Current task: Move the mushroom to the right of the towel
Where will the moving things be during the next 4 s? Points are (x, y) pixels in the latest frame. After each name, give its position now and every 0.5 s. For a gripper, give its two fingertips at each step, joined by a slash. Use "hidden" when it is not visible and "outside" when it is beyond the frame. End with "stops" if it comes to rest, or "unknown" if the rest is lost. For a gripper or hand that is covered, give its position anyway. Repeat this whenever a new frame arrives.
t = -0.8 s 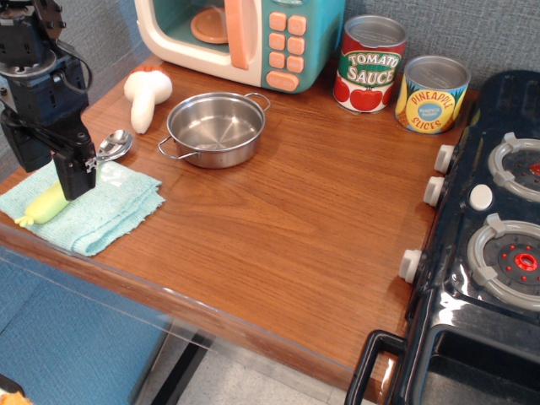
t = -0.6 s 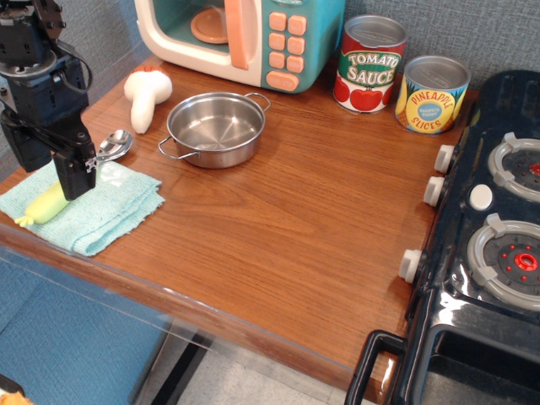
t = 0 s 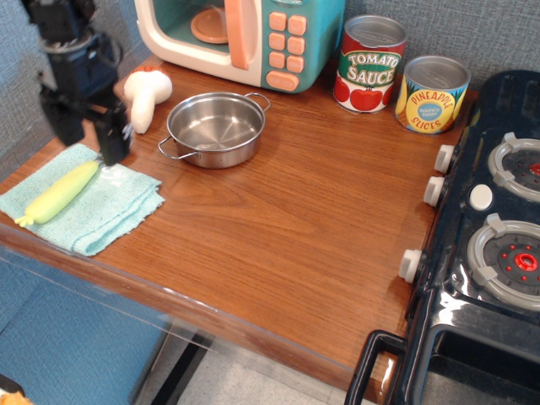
white toy mushroom with brown cap: (147, 96) (147, 96) (147, 96) (139, 78) (138, 97) (162, 186) (183, 209) (176, 223) (172, 231)
black robot gripper: (73, 142)/(115, 161) (106, 107)/(151, 119) (115, 117)/(158, 127) (113, 91)/(140, 99) (104, 112)/(131, 123) (124, 207)/(148, 218) (148, 231)/(172, 245) (124, 204)/(167, 227) (111, 187)/(164, 217)

